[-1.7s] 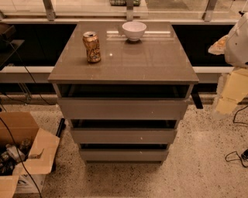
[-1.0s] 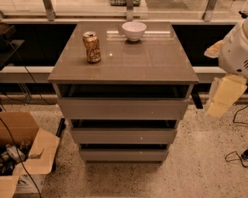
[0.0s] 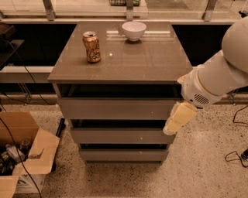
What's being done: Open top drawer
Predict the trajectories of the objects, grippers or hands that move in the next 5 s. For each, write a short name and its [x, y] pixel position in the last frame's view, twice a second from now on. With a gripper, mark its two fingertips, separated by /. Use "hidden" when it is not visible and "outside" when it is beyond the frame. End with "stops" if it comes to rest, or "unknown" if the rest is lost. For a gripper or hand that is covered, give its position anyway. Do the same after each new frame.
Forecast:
robot gripper with yellow fingers: [167, 133]/[178, 81] [165, 134]/[176, 83] [160, 134]/[171, 86] [153, 134]/[164, 89] [146, 133]/[157, 93] [147, 131]/[157, 94] [147, 129]/[157, 96] [149, 124]/[157, 99] [152, 115]/[157, 104] [150, 121]/[158, 102] [149, 125]/[158, 100]

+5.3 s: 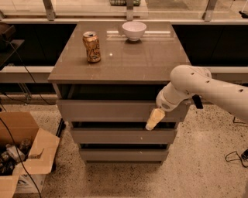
grey top drawer: [123, 105] [123, 106] [123, 108] [123, 110] [123, 111] [123, 111] [123, 111] [123, 113] [123, 114] stops
robot gripper with yellow fingers: [148, 128]/[158, 98] [152, 128]/[160, 102] [156, 121]/[160, 108] [157, 121]/[161, 110] [157, 122]/[161, 111] [156, 126]/[160, 110] [158, 140]/[165, 109] [162, 142]/[167, 113] [162, 136]/[166, 116] [164, 134]/[167, 120] [163, 137]/[167, 119]

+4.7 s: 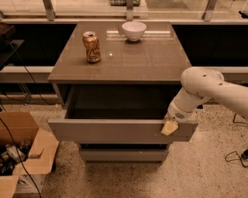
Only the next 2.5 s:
grey top drawer: [123, 116] [123, 116] [123, 118] [123, 121] [123, 125] [122, 129]
robot gripper with yellow fingers: [164, 133]/[167, 120] [162, 139]/[166, 119] [166, 148]/[168, 121] [171, 159]/[170, 126] [177, 169]/[172, 134] [180, 175]/[174, 140]

